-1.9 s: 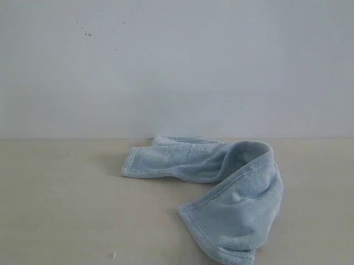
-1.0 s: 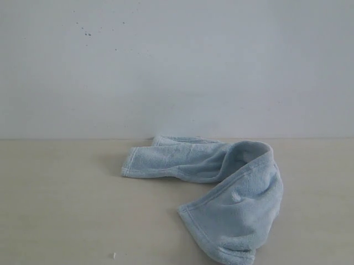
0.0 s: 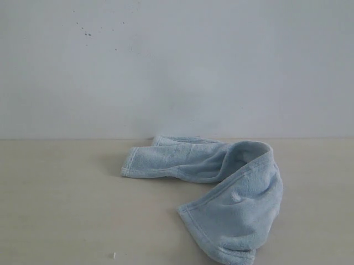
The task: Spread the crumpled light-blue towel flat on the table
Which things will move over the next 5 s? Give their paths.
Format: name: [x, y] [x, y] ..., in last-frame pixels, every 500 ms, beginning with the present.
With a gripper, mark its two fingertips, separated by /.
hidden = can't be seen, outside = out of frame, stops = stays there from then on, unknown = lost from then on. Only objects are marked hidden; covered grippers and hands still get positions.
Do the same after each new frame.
light-blue towel: [222, 193] [222, 193] [222, 193] [222, 193] [222, 193] [222, 193] [222, 193] [222, 193] [222, 192] [224, 191] [232, 188]
robot's left gripper: outside [16, 176]/[18, 176] [16, 175]/[18, 174] [15, 174]/[17, 174] [15, 174]/[17, 174] [8, 180]/[30, 179] [14, 192]/[44, 187] [13, 190]/[43, 186] [12, 190]/[42, 185] [13, 190]/[43, 186] [34, 204]/[61, 198]
robot's right gripper: outside outside outside outside [279, 158]/[289, 152] [226, 222]/[238, 208] [192, 227]/[212, 204] [171, 219]/[193, 201] [178, 226]/[187, 218] [196, 219]/[197, 218] [295, 179]/[296, 178]

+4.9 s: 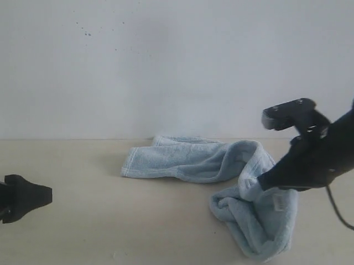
light-blue towel: [230, 188] [239, 189] [239, 188] [240, 186] [240, 186] [237, 184] [234, 183] [191, 200] [166, 237] [162, 261] [170, 264]
robot's left gripper: [21, 200]/[51, 195] [82, 196]/[104, 191] [112, 146]/[134, 145] [122, 166]/[141, 166] [124, 169]/[141, 169] [133, 169]/[134, 170] [71, 131]/[73, 130] outside outside outside outside
robot's right gripper: [275, 183]/[276, 183] [307, 182]/[309, 181] [307, 173]/[308, 173] [305, 167]/[306, 167] [304, 166]/[305, 165] [303, 166]/[304, 165] [314, 146]/[316, 145] outside outside outside outside

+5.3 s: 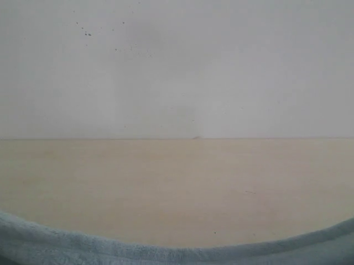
light-blue towel: [177, 264] [177, 259] [179, 248] [181, 236] stops
robot's left gripper: outside outside/[3, 172] [11, 165]/[22, 165] outside/[6, 160] outside outside outside outside outside outside outside
robot's right gripper: outside outside [317, 154]/[325, 151] [326, 148]/[350, 142] outside outside [347, 204]/[347, 204] [347, 203]/[347, 203] [345, 201]/[345, 201] [342, 198]/[342, 198] [341, 198]/[342, 198]

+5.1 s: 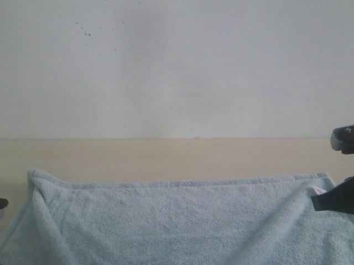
robot's right gripper: [341, 198]/[342, 198] [342, 198]/[342, 198] outside outside outside outside outside outside outside outside outside

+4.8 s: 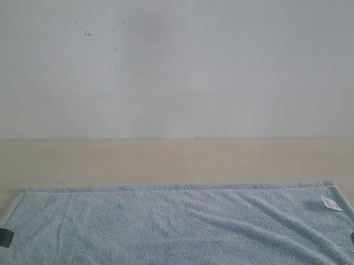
robot's left gripper: outside outside [13, 197]/[16, 198] [33, 198]/[35, 198] [35, 194]/[37, 194] [35, 198]/[37, 198] [37, 190]/[39, 190] [40, 195]/[41, 196] [43, 192]/[45, 193] [40, 185]/[42, 186] [23, 189]/[25, 190]
robot's right gripper: outside [348, 210]/[348, 210] [332, 179]/[332, 179] [337, 182]/[337, 182] [328, 186]/[328, 186] [321, 180]/[321, 180] [321, 185]/[321, 185] [318, 177]/[318, 177] [318, 176]/[319, 176] [317, 176]/[317, 176] [315, 160]/[316, 160]

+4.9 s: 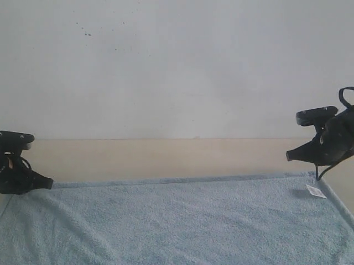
robot's left gripper: [27, 189]/[29, 189] [18, 169]/[20, 169] [5, 141]/[8, 141] outside outside stops
robot's right gripper: [315, 162]/[315, 162] [320, 161]/[320, 161] [316, 142]/[316, 142] outside outside outside outside outside outside outside outside

